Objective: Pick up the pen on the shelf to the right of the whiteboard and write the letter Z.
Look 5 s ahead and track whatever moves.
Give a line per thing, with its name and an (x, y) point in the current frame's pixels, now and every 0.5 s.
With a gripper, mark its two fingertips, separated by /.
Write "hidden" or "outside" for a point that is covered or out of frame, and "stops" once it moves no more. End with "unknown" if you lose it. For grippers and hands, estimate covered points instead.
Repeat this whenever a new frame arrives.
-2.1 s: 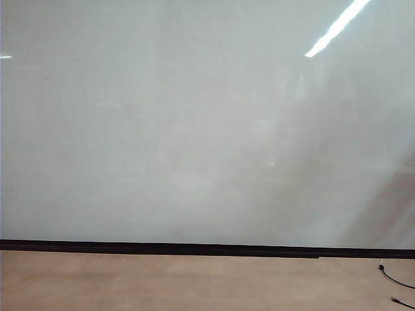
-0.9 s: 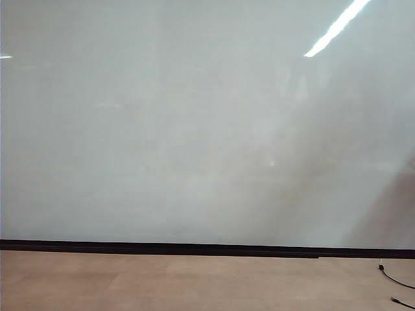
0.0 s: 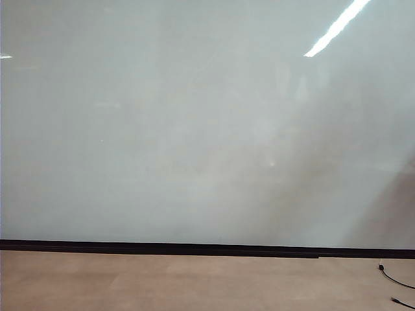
white marker pen: hidden hidden hidden hidden hidden hidden (372, 43) (298, 42) (217, 46) (184, 45) (173, 42)
robot's right gripper: outside outside outside outside outside outside outside (316, 27)/(321, 28) (236, 32)/(240, 33) (198, 36)/(202, 37) (181, 35)/(185, 37)

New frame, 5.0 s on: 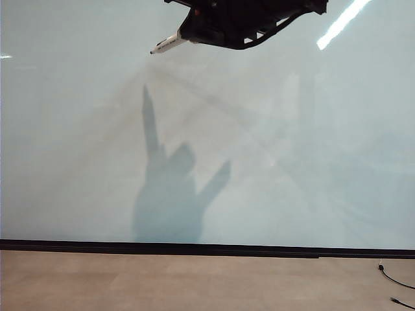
white marker pen: (172, 41) (176, 23) (179, 32) (183, 34) (187, 34) (200, 33) (211, 32) (209, 31) (188, 65) (177, 90) (185, 90)
robot's right gripper: (181, 35)/(185, 36) (186, 17)/(189, 19) (188, 25)/(192, 26) (194, 30)/(198, 31) (202, 28)/(205, 29) (212, 24)/(215, 25) (236, 25)/(239, 25) (239, 18)/(242, 19) (187, 59)/(191, 60) (185, 82)/(189, 83) (194, 81)/(198, 81)

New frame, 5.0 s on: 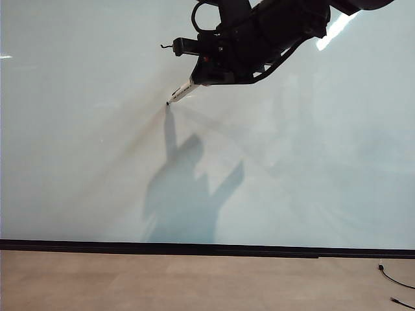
white marker pen: (185, 89) (191, 82) (198, 71) (207, 59) (217, 44) (229, 27) (230, 23) (182, 80) (176, 89) (180, 88) (183, 88)
robot's right gripper: (195, 81)/(198, 81) (202, 74)/(206, 74) (211, 61)/(215, 61) (220, 47)/(223, 47) (229, 30)/(233, 30) (242, 10)/(245, 10) (240, 4)/(243, 4) (186, 60)/(190, 60) (178, 75)/(182, 76) (187, 75)/(191, 75) (192, 75)/(196, 76)

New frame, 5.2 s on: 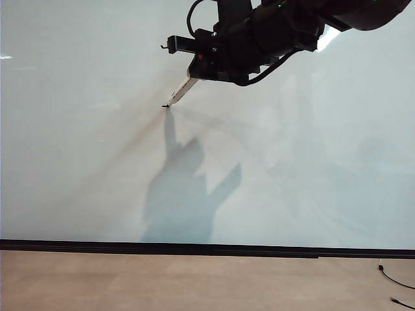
white marker pen: (184, 87) (200, 87) (218, 84) (230, 74) (262, 55) (331, 68) (378, 97) (404, 119) (412, 139) hidden hidden
robot's right gripper: (196, 74)/(200, 75) (206, 73)/(210, 73) (229, 69)/(233, 70) (251, 66)/(254, 66) (250, 15)/(254, 16) (346, 43)/(350, 43) (403, 59)/(408, 58) outside outside outside outside

